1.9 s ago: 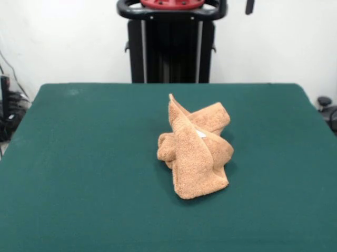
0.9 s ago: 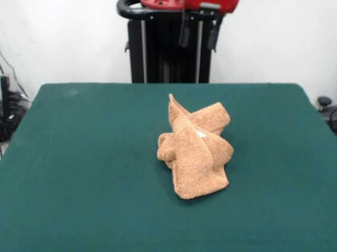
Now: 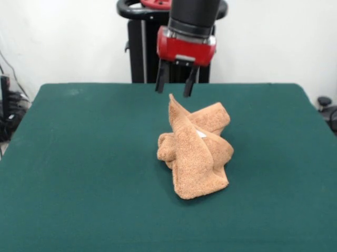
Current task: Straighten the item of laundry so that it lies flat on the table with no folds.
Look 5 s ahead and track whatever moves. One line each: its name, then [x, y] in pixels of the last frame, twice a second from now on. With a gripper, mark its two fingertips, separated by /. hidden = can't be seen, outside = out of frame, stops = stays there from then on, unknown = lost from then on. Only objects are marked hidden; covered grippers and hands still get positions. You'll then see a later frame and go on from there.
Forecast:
orange towel: [196, 150] [196, 150] [196, 150] [195, 149] [194, 148] [183, 131] [173, 108] [165, 83] [154, 60] [128, 55] [84, 53]
gripper: [184, 95]/[164, 92] [182, 110]/[163, 107] [182, 116]/[163, 113] [172, 114]/[172, 114] [170, 113]/[170, 113] [162, 79]/[162, 79] [148, 47]/[148, 47] [144, 10]/[144, 10] outside outside outside

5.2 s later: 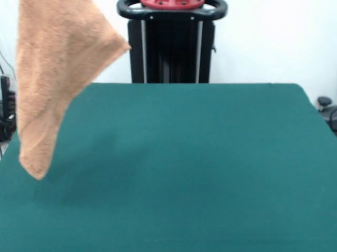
orange towel: [58, 51] [40, 53] [58, 73] [58, 103] [83, 123] [101, 131] [116, 133] [122, 139] [125, 139] [150, 119] [163, 112]
gripper: outside outside outside outside outside [98, 3]/[98, 3] [130, 6]/[130, 6] [144, 24]/[144, 24] [157, 38]/[157, 38] [203, 36]/[203, 36] [213, 35]/[213, 35]

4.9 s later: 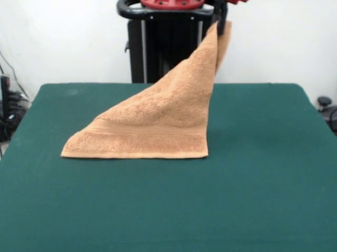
orange towel: [163, 111] [162, 115] [162, 119] stops
gripper: [214, 34]/[214, 34] [205, 42]/[200, 38] [203, 44]/[192, 37] [171, 38]/[162, 30] [122, 34]/[116, 26] [130, 44]/[121, 36] [134, 65]/[123, 55] [139, 89]/[128, 79] [172, 108]/[162, 97] [184, 120]/[175, 109] [179, 136]/[171, 124]

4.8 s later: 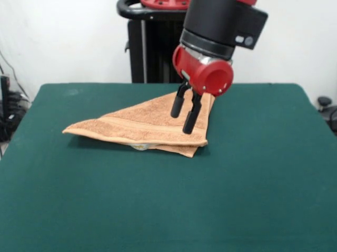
gripper: [182, 130]/[173, 118] [176, 145]/[168, 132] [187, 152]/[179, 139] [198, 153]/[189, 140] [193, 149]/[185, 136] [181, 144]/[175, 131] [182, 145]/[176, 133] [192, 144]/[186, 133] [194, 148]/[188, 137] [194, 152]/[189, 142] [198, 151]/[193, 141]

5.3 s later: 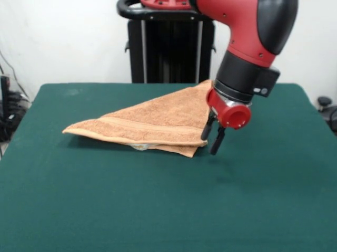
orange towel: [162, 120] [162, 120] [162, 120] [162, 120] [162, 121] [163, 122] [163, 122] [167, 121] [173, 115] [179, 103] [186, 89]
gripper: [208, 152]/[202, 141] [210, 156]/[204, 145] [201, 150]/[196, 140] [197, 146]/[194, 136] [192, 153]/[188, 143] [193, 149]/[193, 148] [194, 147]/[194, 147] [202, 122]/[202, 122] [215, 70]/[215, 70] [207, 33]/[207, 33] [209, 2]/[209, 2]

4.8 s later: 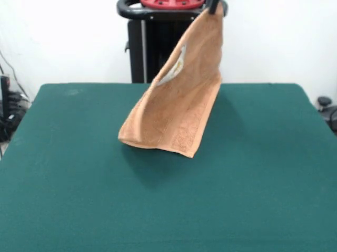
orange towel: [181, 93] [194, 82] [211, 77] [247, 75] [267, 66] [262, 57] [249, 70] [257, 74] [265, 101] [245, 108] [235, 145]
gripper: [207, 12]/[207, 12] outside outside outside outside outside outside outside outside outside outside

